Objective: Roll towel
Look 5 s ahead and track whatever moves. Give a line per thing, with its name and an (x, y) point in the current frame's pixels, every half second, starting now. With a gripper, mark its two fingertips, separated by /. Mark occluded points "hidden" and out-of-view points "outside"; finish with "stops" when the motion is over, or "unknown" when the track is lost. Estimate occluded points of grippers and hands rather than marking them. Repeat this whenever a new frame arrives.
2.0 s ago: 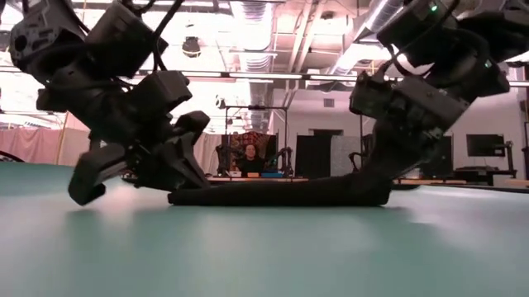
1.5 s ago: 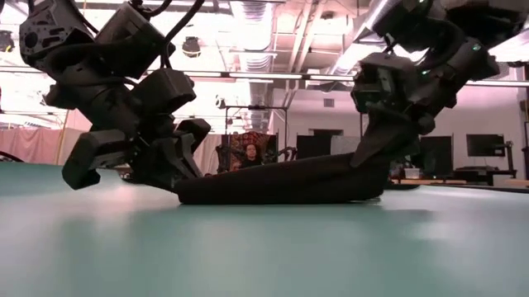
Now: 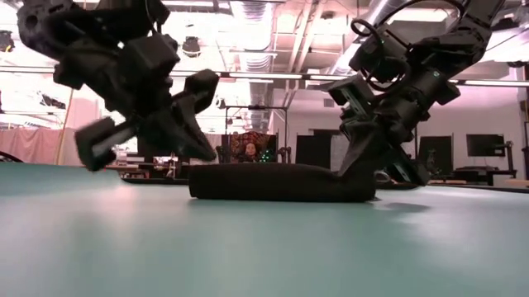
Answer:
dark towel: (282, 183) (283, 182) (289, 183) (290, 185) (290, 186) (291, 188) stops
left gripper: (210, 160)/(216, 156) (236, 176)/(235, 171) (242, 176)/(244, 172) (245, 180)/(247, 177) (248, 184)/(250, 181) (250, 186)/(252, 184) (249, 186)/(251, 184) (248, 187)/(250, 184) (247, 188)/(249, 185) (255, 166)/(257, 164) (255, 186)/(257, 184)
right gripper: (339, 176)/(356, 182) (336, 172)/(355, 181) (336, 172)/(354, 181) (337, 175)/(351, 182) (337, 177)/(349, 183) (337, 179)/(346, 183) (338, 169)/(346, 173) (338, 162)/(346, 165) (335, 182)/(340, 181) (334, 186)/(338, 185) (334, 186)/(338, 185)

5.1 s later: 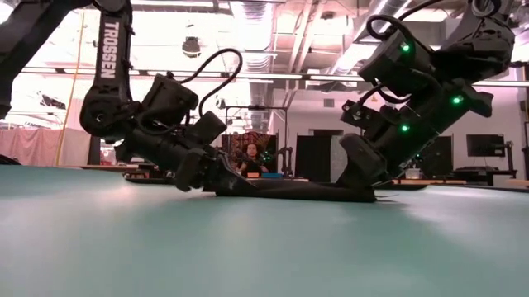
left gripper: (255, 190)/(257, 188) (236, 165)/(238, 163) (257, 174)/(259, 172) (242, 185)/(244, 183) (220, 188)/(223, 185) (219, 181)/(221, 177) (238, 168)/(240, 165) (251, 188)/(254, 185) (251, 189)/(253, 187) (250, 190)/(253, 187) (242, 189)/(245, 187)
right gripper: (334, 186)/(338, 185) (335, 186)/(338, 185) (335, 186)/(338, 185) (335, 186)/(338, 185) (335, 186)/(338, 185) (334, 186)/(338, 185) (334, 186)/(337, 185) (328, 172)/(330, 170) (314, 136)/(313, 133) (306, 169)/(307, 166) (295, 193)/(296, 190)

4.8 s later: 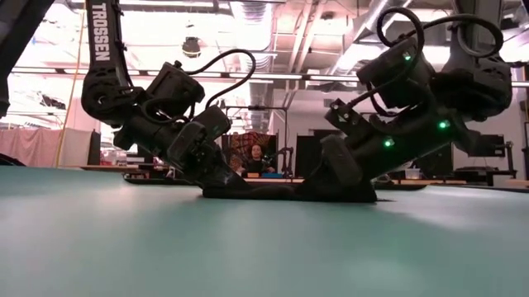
left gripper: (250, 190)/(252, 187) (231, 188)/(234, 186) (244, 167)/(246, 165) (257, 186)/(260, 184) (250, 186)/(253, 184) (222, 128)/(224, 126) (201, 94)/(201, 91) (182, 79)/(182, 75) (170, 82)/(170, 78) (161, 80)/(161, 76) (145, 93)/(145, 90)
right gripper: (294, 192)/(296, 189) (295, 194)/(297, 191) (295, 193)/(296, 190) (294, 193)/(296, 190) (293, 193)/(295, 190) (292, 134)/(292, 132) (348, 80)/(348, 77) (393, 61)/(393, 58) (410, 84)/(410, 79) stops

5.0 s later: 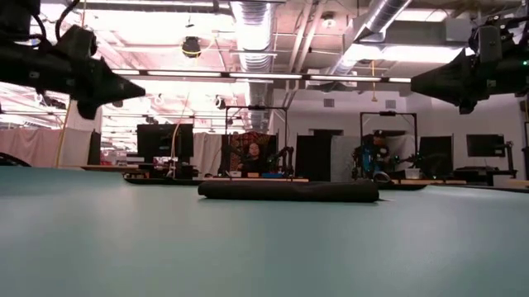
left gripper: (145, 93)/(145, 90) (141, 87)/(141, 84) stops

